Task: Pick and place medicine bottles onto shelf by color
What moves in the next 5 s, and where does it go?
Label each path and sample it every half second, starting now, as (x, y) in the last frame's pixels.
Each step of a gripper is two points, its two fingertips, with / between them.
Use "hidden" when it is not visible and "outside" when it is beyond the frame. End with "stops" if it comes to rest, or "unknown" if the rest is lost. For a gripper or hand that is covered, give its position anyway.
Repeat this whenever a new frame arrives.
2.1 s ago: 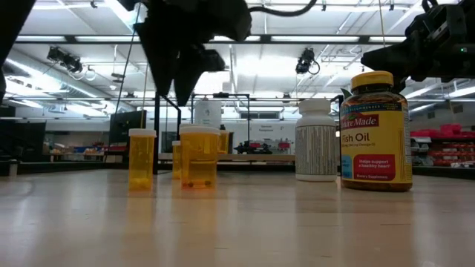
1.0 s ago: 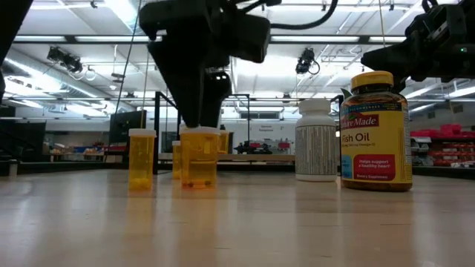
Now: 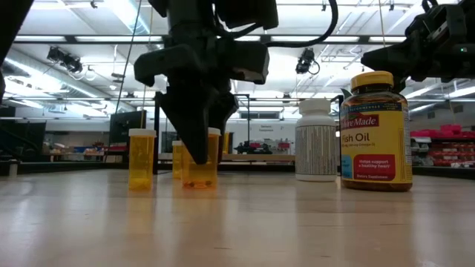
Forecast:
large amber pill bottle: (200, 157) (209, 156) (217, 136) (223, 126) (228, 118) (221, 126) (218, 131) (215, 136) stops
robot's left gripper: (217, 163)/(202, 164) (220, 160)/(212, 160) (227, 141)/(222, 139) (224, 135)/(222, 135) (234, 118)/(233, 117) (228, 127)/(228, 126) (225, 137)/(226, 136) (220, 138)/(221, 136) (218, 138)/(219, 137) (230, 120)/(230, 116) (279, 91)/(277, 82)

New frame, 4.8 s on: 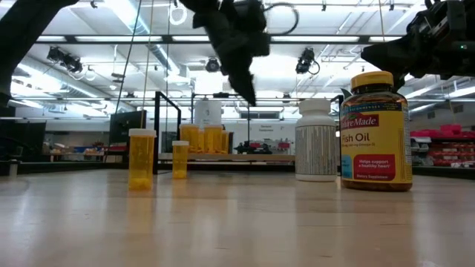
white medicine bottle: (315, 140) (315, 140) (315, 140) (315, 140) (314, 140) (304, 132) (294, 109) (278, 110) (275, 125) (275, 131) (275, 131)
robot's left gripper: (255, 106)/(254, 98) (311, 80)/(315, 69) (311, 112)/(318, 103) (313, 130)/(322, 124) (318, 128)/(324, 123) (313, 108)/(315, 104) (297, 86)/(301, 83) (281, 94)/(285, 91) (276, 114)/(281, 111) (276, 117)/(282, 115) (277, 112)/(283, 109)

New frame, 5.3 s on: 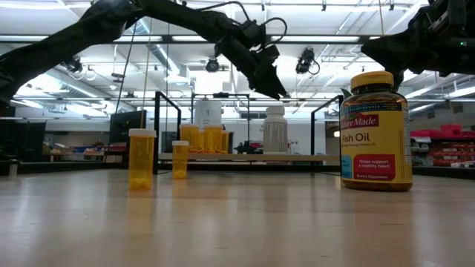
fish oil bottle with yellow cap: (376, 132) (376, 132) (376, 132) (376, 132) (375, 132) (375, 132) (354, 125) (314, 110) (297, 115) (295, 121) (296, 124)
robot's left gripper: (281, 98)/(287, 94) (298, 89)/(290, 73) (322, 77)/(306, 64) (363, 67)/(366, 46) (382, 89)/(392, 74) (379, 98)/(390, 84) (370, 96)/(375, 88) (320, 80)/(323, 72) (299, 91)/(305, 88) (300, 103)/(306, 99) (297, 104)/(305, 100)

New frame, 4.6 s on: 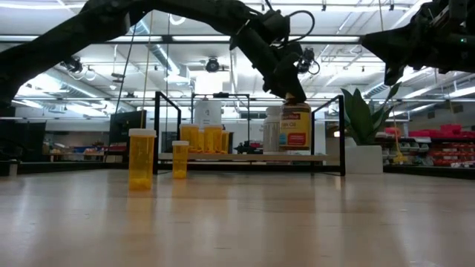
white medicine bottle: (275, 131) (275, 131) (275, 131) (275, 131) (278, 131) (283, 131) (288, 131) stops
robot's left gripper: (299, 103)/(306, 100) (296, 94)/(305, 89) (263, 93)/(271, 93) (243, 121)/(253, 121) (253, 128)/(263, 130) (262, 125)/(272, 126) (267, 121)/(277, 121) (254, 84)/(259, 79) (232, 78)/(230, 70) (208, 109)/(202, 106) (189, 118)/(182, 117)

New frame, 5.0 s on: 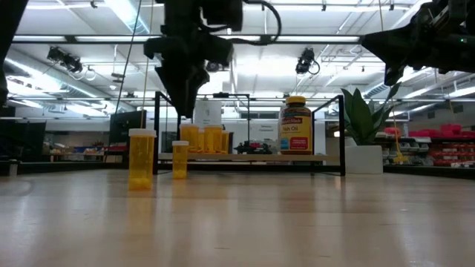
robot's left gripper: (189, 118)/(182, 117) (180, 119)/(172, 117) (182, 134)/(172, 135) (182, 142)/(171, 144) (187, 142)/(177, 143) (188, 142)/(179, 143) (186, 142)/(180, 143) (186, 142)/(184, 144) (183, 148)/(180, 152) stops

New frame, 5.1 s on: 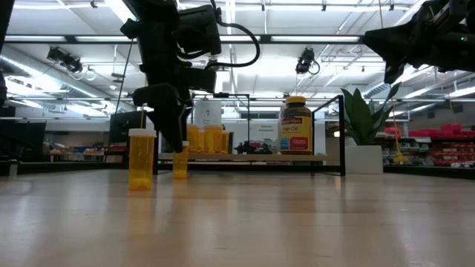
small amber pill bottle: (180, 159) (194, 152) (225, 125) (248, 108) (252, 111) (251, 133) (248, 141) (245, 143) stops
robot's left gripper: (184, 150)/(179, 153) (195, 143)/(193, 144) (227, 113)/(228, 113) (244, 97)/(247, 96) (248, 102)/(252, 102) (248, 125)/(253, 125) (246, 134)/(250, 134) (242, 136)/(246, 136) (240, 136)/(244, 137) (239, 136)/(245, 137) (238, 124)/(244, 125)

